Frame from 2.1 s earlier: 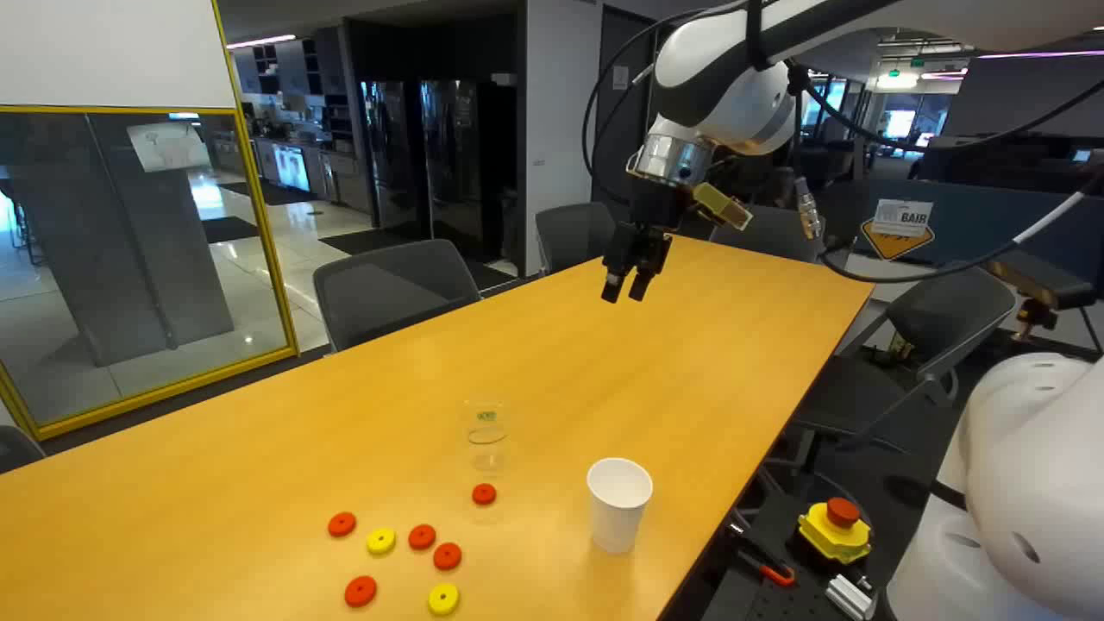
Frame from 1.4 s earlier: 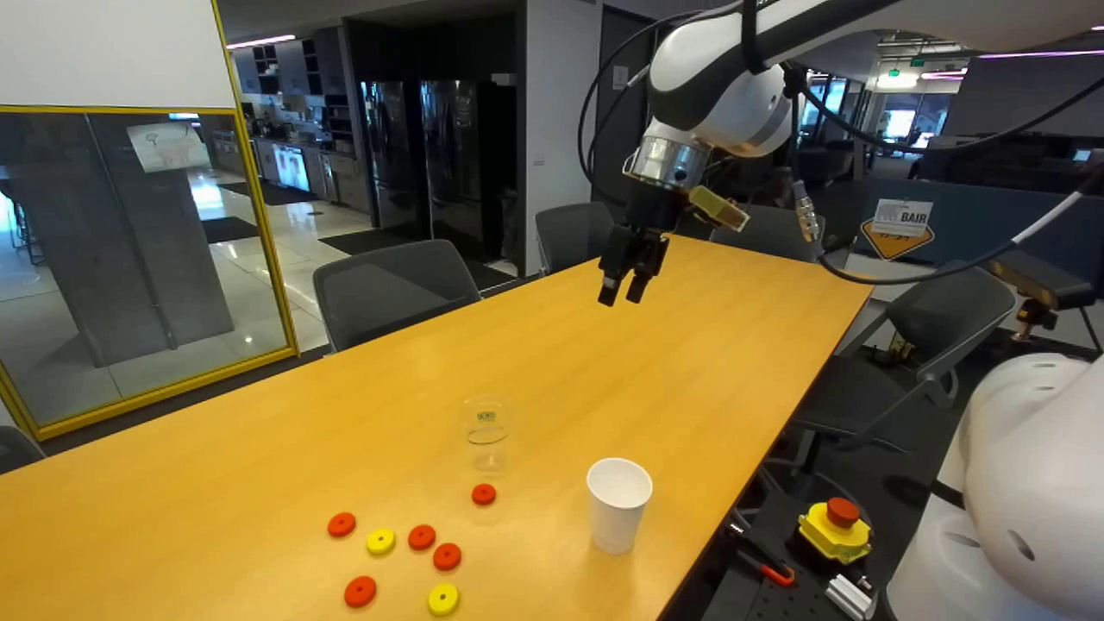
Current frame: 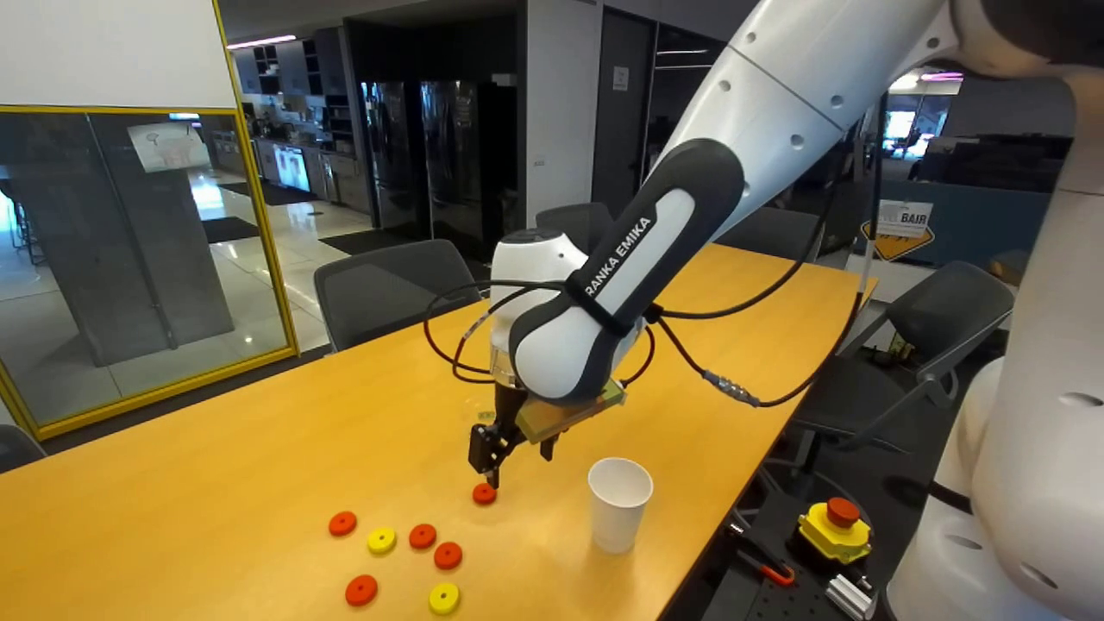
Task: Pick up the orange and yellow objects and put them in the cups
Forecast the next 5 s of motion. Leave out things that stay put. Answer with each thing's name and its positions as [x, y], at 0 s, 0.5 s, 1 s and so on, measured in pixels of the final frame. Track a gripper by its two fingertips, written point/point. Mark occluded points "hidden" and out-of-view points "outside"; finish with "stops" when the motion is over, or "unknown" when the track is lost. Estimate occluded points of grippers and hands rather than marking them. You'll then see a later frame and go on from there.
orange ring: [485, 493] [485, 493] [485, 493] [485, 493] [485, 493] [486, 491] [481, 480] [485, 444] [488, 404] [491, 401] [486, 436]
gripper: [543, 456]/[495, 483] [517, 463]/[467, 487] [516, 474]/[467, 494] [515, 478]/[465, 496] [511, 485]/[472, 498] [500, 486]/[478, 494] [493, 476]/[470, 484] [496, 438]/[472, 447] [498, 399]/[476, 408] [502, 396]/[481, 404] [508, 391]/[470, 404]

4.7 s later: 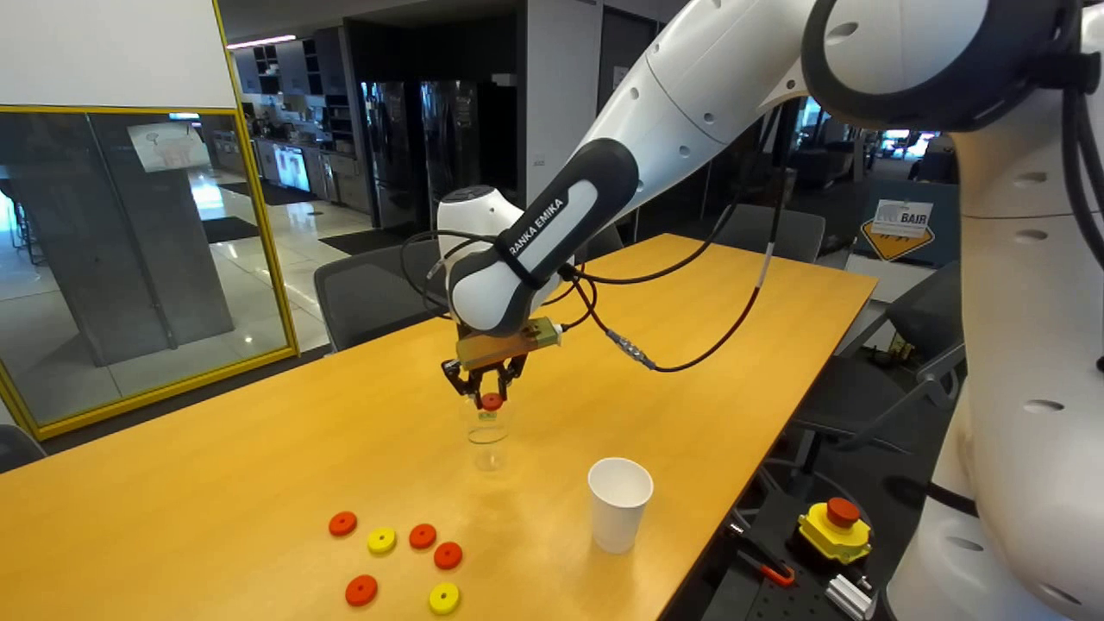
orange ring: [492, 402] [484, 454] stops
orange ring: [342, 524] [342, 524] [342, 524] [342, 524] [342, 524] [342, 524] [342, 524] [344, 522] [349, 519] [391, 469] [437, 412]
gripper: [502, 397]/[480, 405] [510, 387]/[465, 402] [483, 383]/[432, 403] [416, 442]/[357, 480] [381, 504]/[322, 555] [363, 513]/[309, 561] [367, 503]/[318, 546] [364, 502]/[325, 537] [356, 508]/[335, 526] [367, 468]/[346, 485] [431, 396]/[412, 408]

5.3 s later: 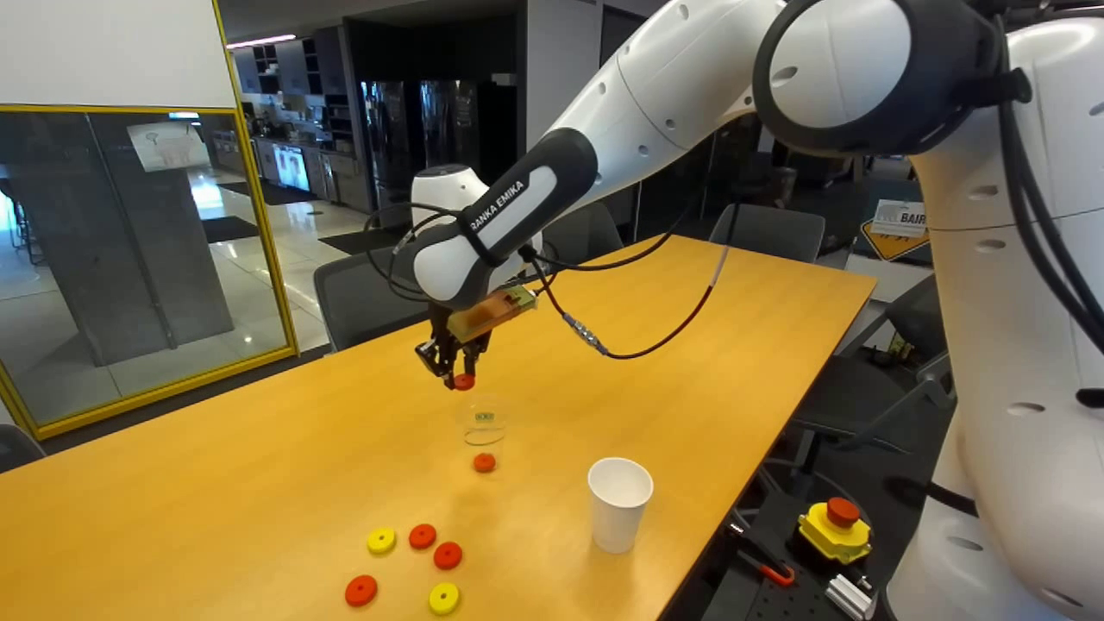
orange ring: [462, 381] [485, 384] [485, 406] [484, 436] [490, 455] stops
gripper: [469, 376]/[451, 386] [494, 376]/[477, 387] [489, 394]/[472, 405] [493, 393]/[464, 411] [487, 394]/[447, 420] [446, 457]/[400, 497] [427, 500]/[381, 548] [411, 510]/[365, 555] [408, 514]/[362, 558] [408, 517]/[364, 558] [395, 524]/[374, 544]

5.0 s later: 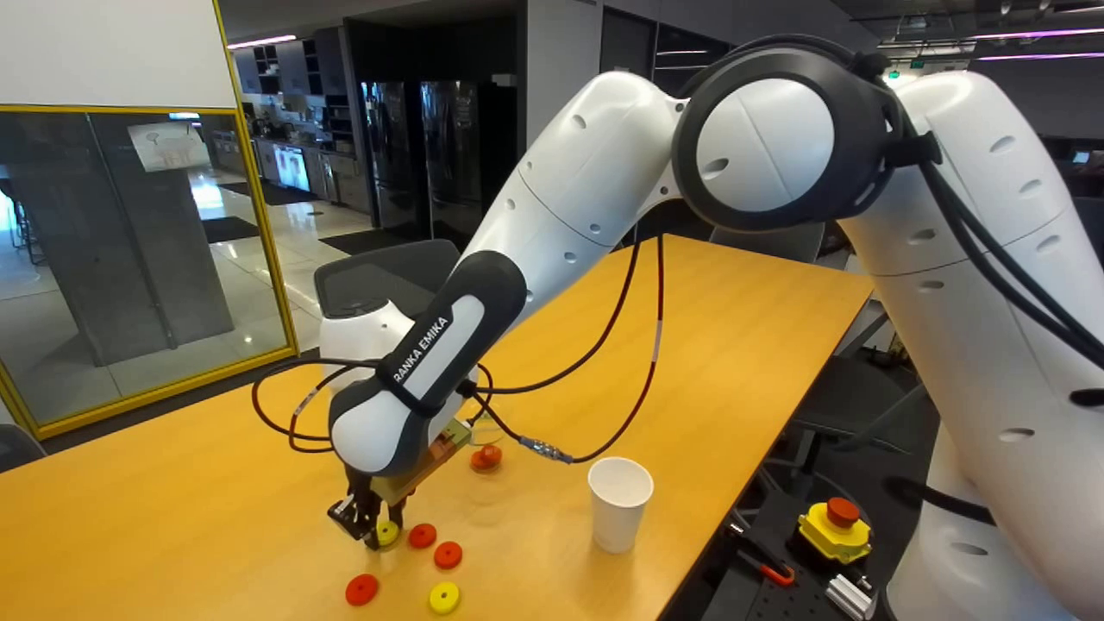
yellow ring: [385, 533] [390, 523] [447, 474] [539, 445] [578, 444] [609, 445] [611, 451] [614, 458] [618, 464] hidden hidden
gripper: [395, 524]/[374, 544] [399, 515]/[378, 534] [457, 467]/[438, 484] [547, 439]/[530, 455] [592, 426]/[575, 440] [614, 437]/[597, 452] [610, 442]/[592, 456] [620, 452]/[603, 467] [624, 461]/[607, 476] [632, 450]/[597, 479] [611, 433]/[572, 468]

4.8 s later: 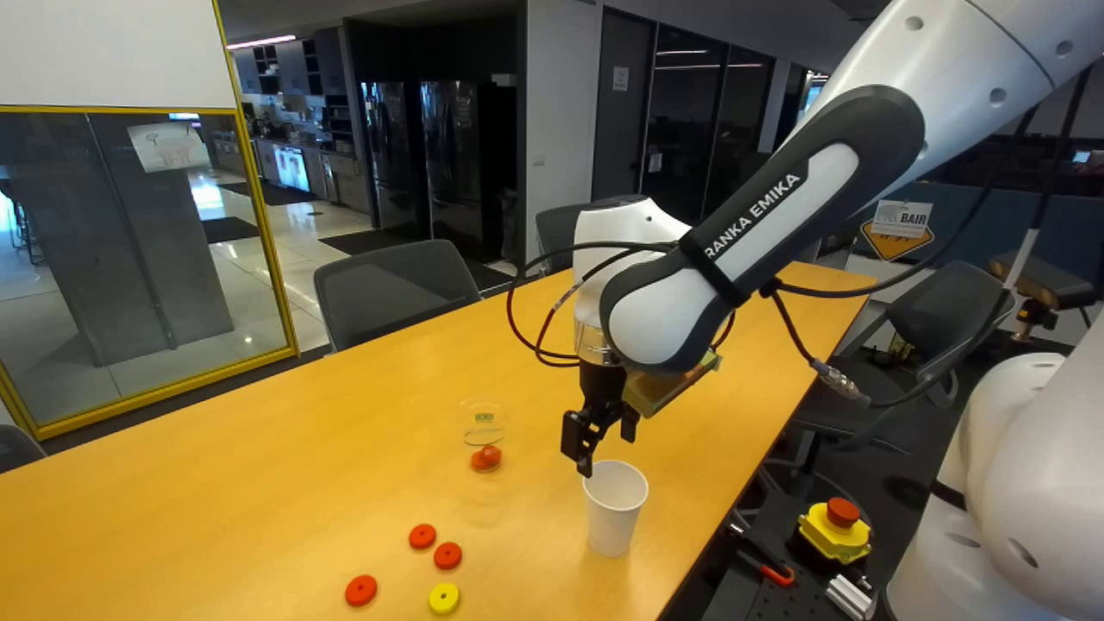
orange ring: [448, 555] [448, 555] [448, 555] [448, 555] [448, 555] [448, 555] [448, 555] [448, 555] [448, 555] [453, 551] [458, 532]
gripper: [625, 439]/[587, 472] [575, 434]/[535, 473] [522, 466]/[477, 507] [489, 499]/[440, 535] [479, 519]/[426, 550] [476, 535]/[421, 566] [476, 528]/[422, 559] [481, 533]/[427, 567] [482, 537]/[428, 572] [478, 536]/[436, 563] [470, 534]/[447, 550]

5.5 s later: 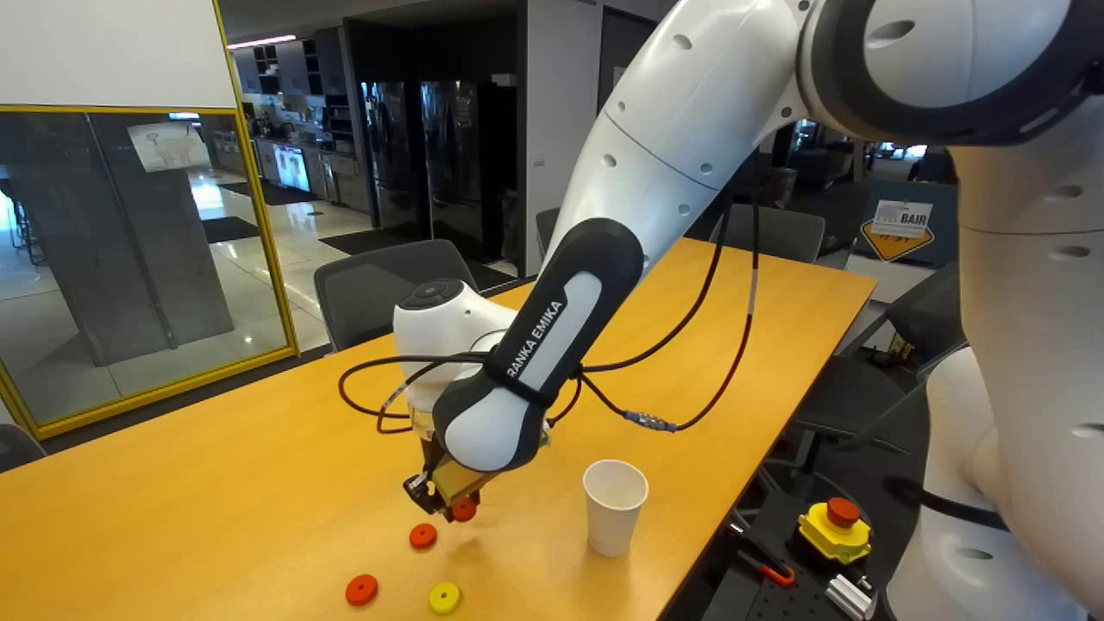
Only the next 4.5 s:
orange ring: [462, 509] [464, 441] [475, 400] [478, 405] [474, 439] [471, 451] [471, 452] hidden hidden hidden
gripper: [472, 502]/[449, 517] [474, 434]/[451, 447] [484, 391]/[463, 401] [487, 399]/[467, 408] [492, 401]/[464, 415] [496, 388]/[451, 409] [489, 410]/[440, 440] [479, 463]/[427, 502] [464, 486]/[410, 519] [458, 505]/[403, 534]

